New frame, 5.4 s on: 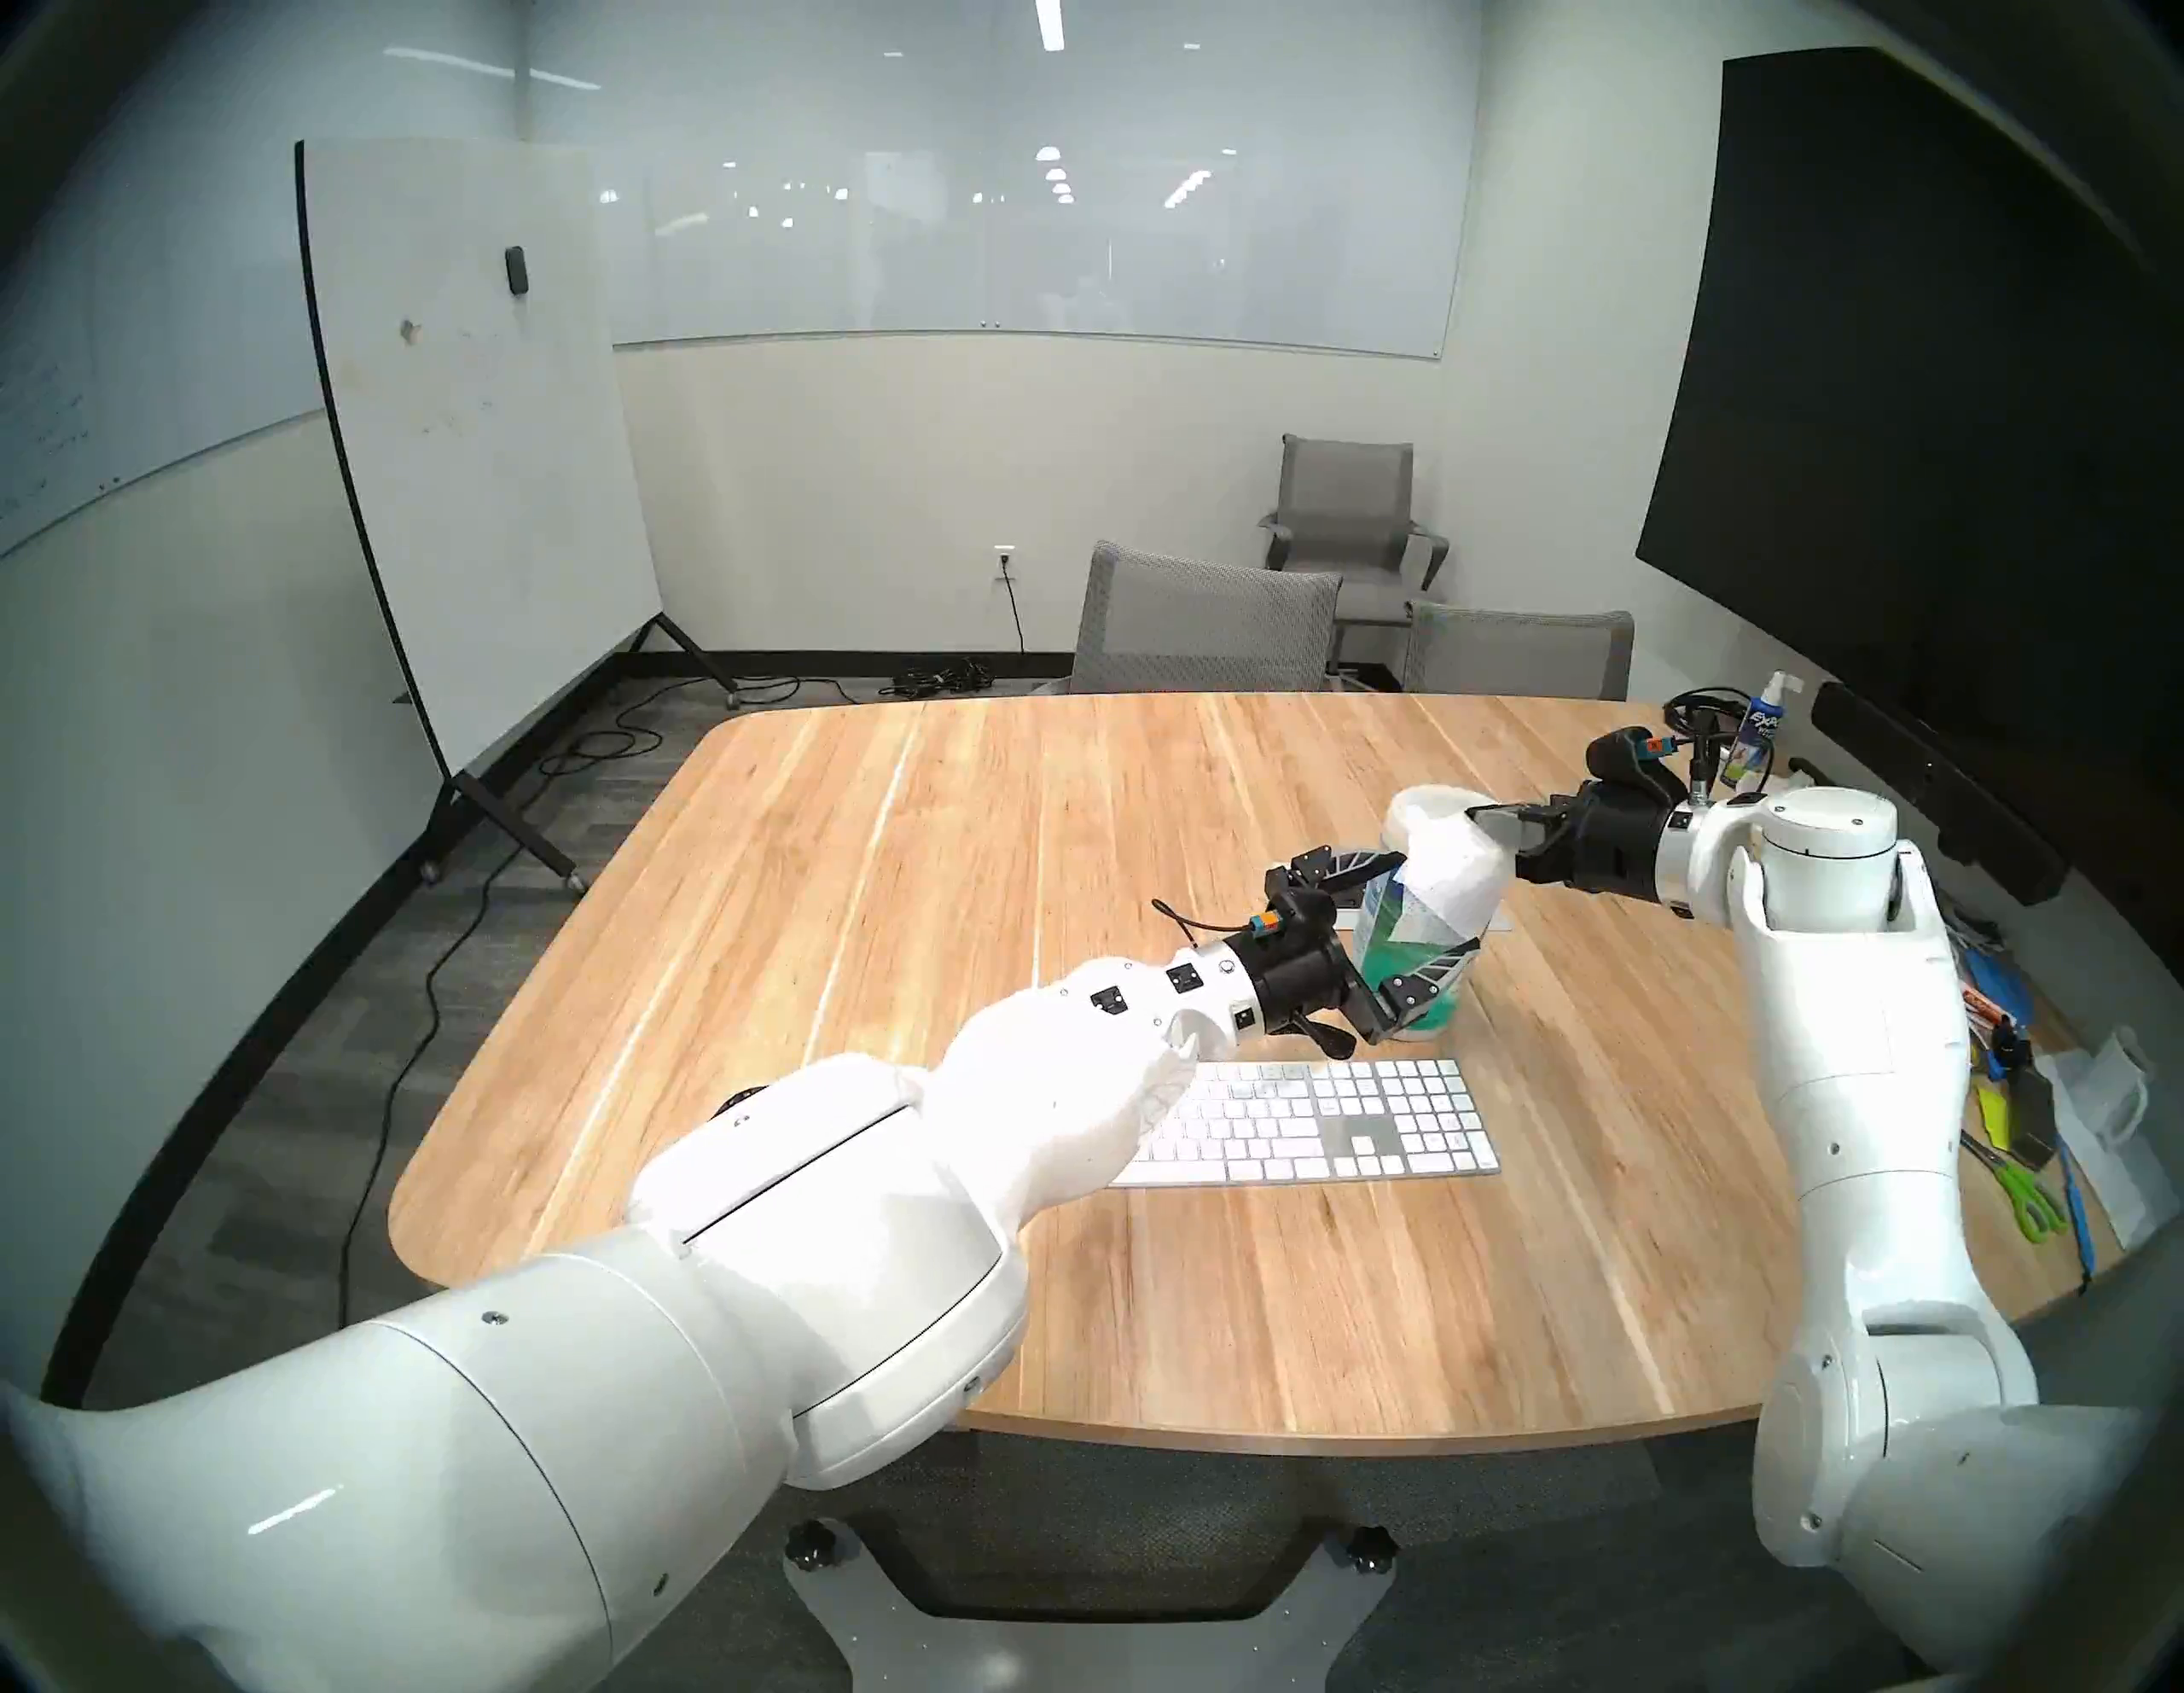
white disinfecting wipe: (1450, 881) (1456, 882) (1460, 884) (1460, 882) (1454, 879) (1442, 877) (1427, 873) (1411, 866) (1395, 859) (1382, 861) (1372, 867)
robot's left gripper: (1414, 857)/(1477, 935) (1432, 865)/(1492, 933) (1441, 886)/(1473, 922) (1456, 903)/(1458, 906) (1445, 883)/(1447, 886) (1424, 871)/(1427, 874) (1405, 847)/(1408, 850) (1368, 812)/(1371, 815) (1361, 826)/(1364, 828) (1366, 838)/(1368, 841) (1346, 825)/(1348, 828)

